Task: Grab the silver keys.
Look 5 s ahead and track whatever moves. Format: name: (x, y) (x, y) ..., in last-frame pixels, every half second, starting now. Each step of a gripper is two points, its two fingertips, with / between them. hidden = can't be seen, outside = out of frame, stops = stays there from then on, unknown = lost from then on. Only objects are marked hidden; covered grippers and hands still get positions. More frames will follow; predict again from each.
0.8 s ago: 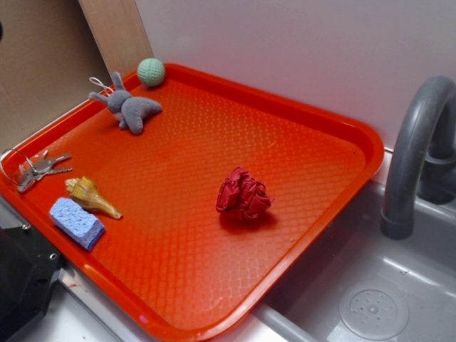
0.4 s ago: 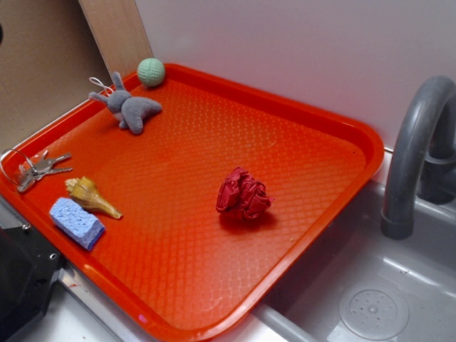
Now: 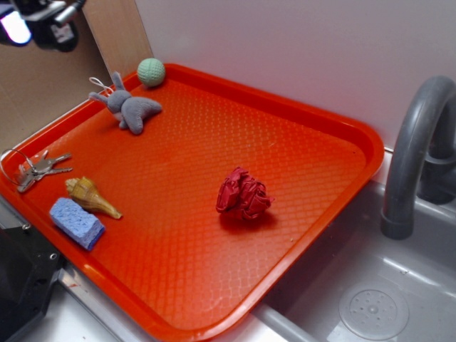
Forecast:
robot's right gripper: (21, 41)/(57, 47) (21, 59)/(68, 51) outside/(33, 73) outside/(33, 95) outside outside outside outside outside outside/(10, 137) outside/(30, 135)

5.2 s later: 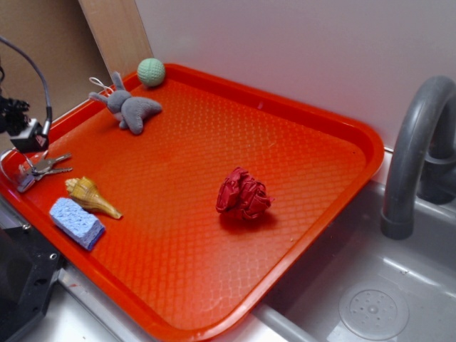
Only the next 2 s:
silver keys on a ring: (37, 168) (37, 168) (38, 169) (37, 166) (31, 153)
robot's right gripper: outside/(32, 141) (10, 161)/(52, 163) (26, 162)/(48, 163) (23, 159)/(35, 160) (14, 136)/(24, 137)

